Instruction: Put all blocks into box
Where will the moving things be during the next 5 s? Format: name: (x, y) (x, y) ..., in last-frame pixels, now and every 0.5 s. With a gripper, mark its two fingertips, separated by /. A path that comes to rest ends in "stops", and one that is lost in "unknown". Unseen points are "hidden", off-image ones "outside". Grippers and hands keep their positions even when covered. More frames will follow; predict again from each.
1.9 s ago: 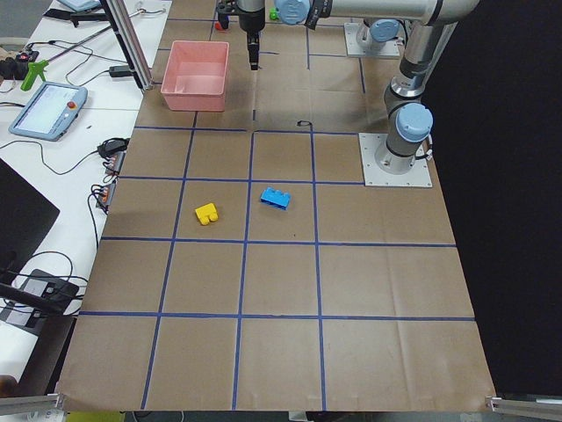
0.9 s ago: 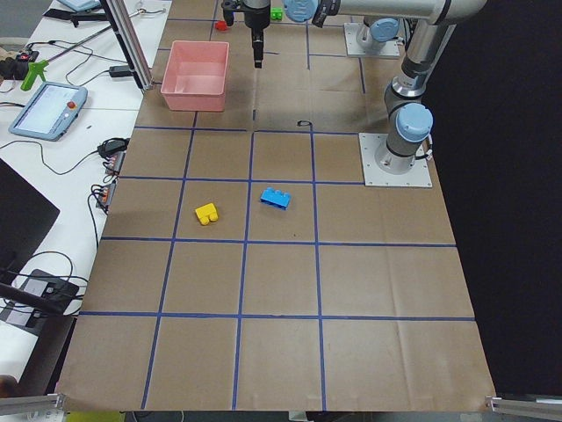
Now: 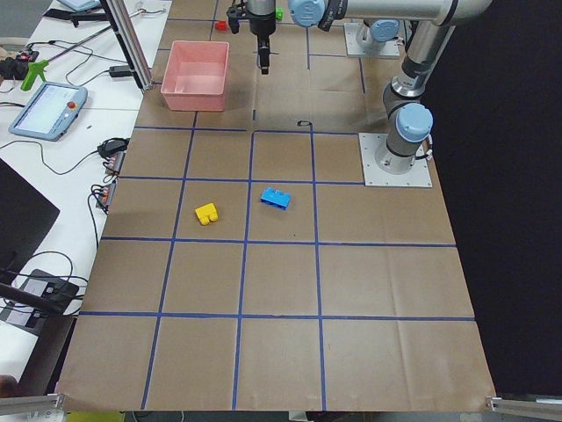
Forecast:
green block: (276, 14) (276, 14) (276, 14) (276, 14) (276, 14) (276, 14) (276, 14) (276, 13) (276, 12) (257, 13) (228, 16)
robot's left gripper: (265, 75)/(263, 57) (262, 115)/(265, 94) (269, 164)/(280, 142) (271, 180)/(282, 159) (269, 195)/(279, 175) (269, 202)/(277, 183) (264, 208)/(273, 189) (264, 206)/(272, 188) (264, 205)/(271, 188) (266, 203)/(271, 192) (267, 200)/(270, 193)
robot's right gripper: outside outside outside outside (272, 5)/outside (275, 15)/(273, 5) (276, 19)/(275, 8) (277, 19)/(276, 9) (277, 17)/(276, 11) (270, 4)/outside outside

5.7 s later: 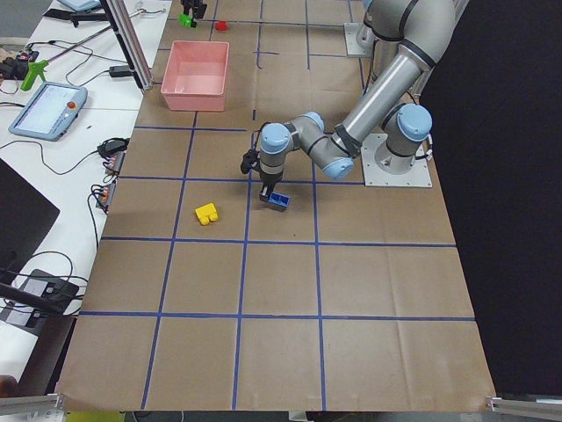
blue block: (276, 200) (262, 185) (243, 154) (220, 111) (200, 76) (196, 75) (191, 86) stops
green block: (186, 20) (194, 60) (197, 76) stops
robot's left gripper: (269, 196)/(270, 192) (259, 189)/(261, 185) (234, 159)/(235, 156) (201, 121)/(202, 117) (191, 75)/(191, 72) (189, 76)/(189, 73) (186, 79)/(187, 65) (178, 71)/(179, 52) (166, 107)/(168, 86) (168, 170)/(165, 147) (193, 199)/(182, 179)
robot's right gripper: (193, 28)/(185, 21) (195, 50)/(188, 44) (199, 50)/(189, 41) (203, 13)/(197, 4) outside (224, 14)/(222, 3) (225, 25)/(224, 14) (224, 28)/(224, 18) (224, 29)/(224, 21) stops

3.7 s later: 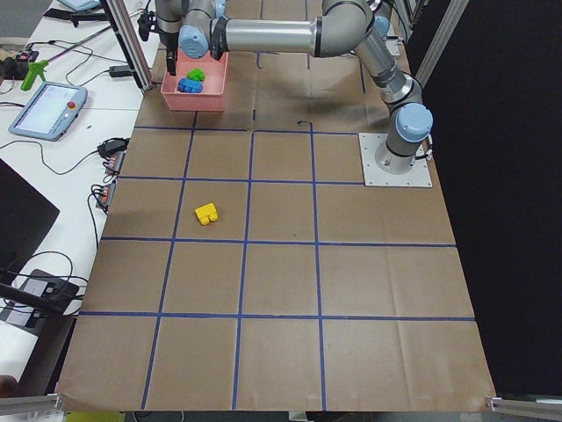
yellow block: (206, 214) (206, 214) (206, 214) (206, 214) (206, 214) (206, 214) (206, 214) (205, 212) (194, 185) (184, 143) (185, 91)
red block: hidden hidden hidden (217, 22) (205, 13) (197, 14) (193, 28) (190, 40) hidden (210, 91) (210, 91)
robot's left gripper: (174, 76)/(175, 56) (165, 126)/(165, 104) (174, 183)/(168, 161) (199, 202)/(186, 183) (209, 216)/(195, 198) (212, 221)/(199, 203) (213, 221)/(201, 205) (212, 220)/(203, 208) (204, 211)/(196, 198) (188, 152)/(185, 139) (186, 100)/(187, 87)
robot's right gripper: (224, 28)/(224, 18) (224, 29)/(224, 21) (225, 30)/(225, 24) (222, 26)/(222, 22) (210, 16)/(209, 11) (201, 20)/(200, 16) (195, 37)/(195, 33) (196, 45)/(195, 38) (198, 46)/(196, 35) (205, 32)/(202, 18) (248, 1)/outside

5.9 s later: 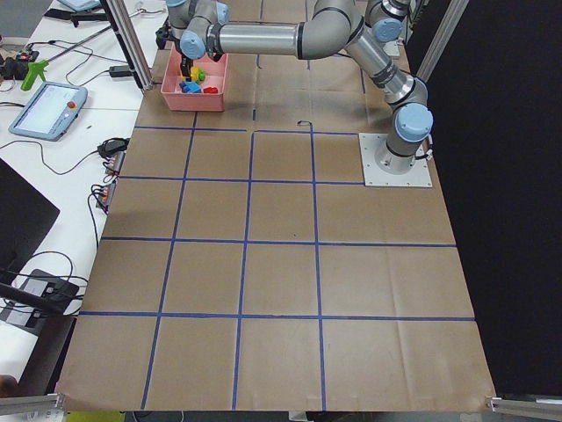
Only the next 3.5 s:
yellow block: (190, 75) (184, 83) (178, 91) stops
robot's left gripper: (189, 81)/(191, 71) (180, 78)/(183, 65) (175, 70)/(178, 53) (190, 69)/(193, 51) (226, 58)/(229, 41) (253, 65)/(255, 48) (263, 77)/(264, 59) (263, 77)/(264, 58)

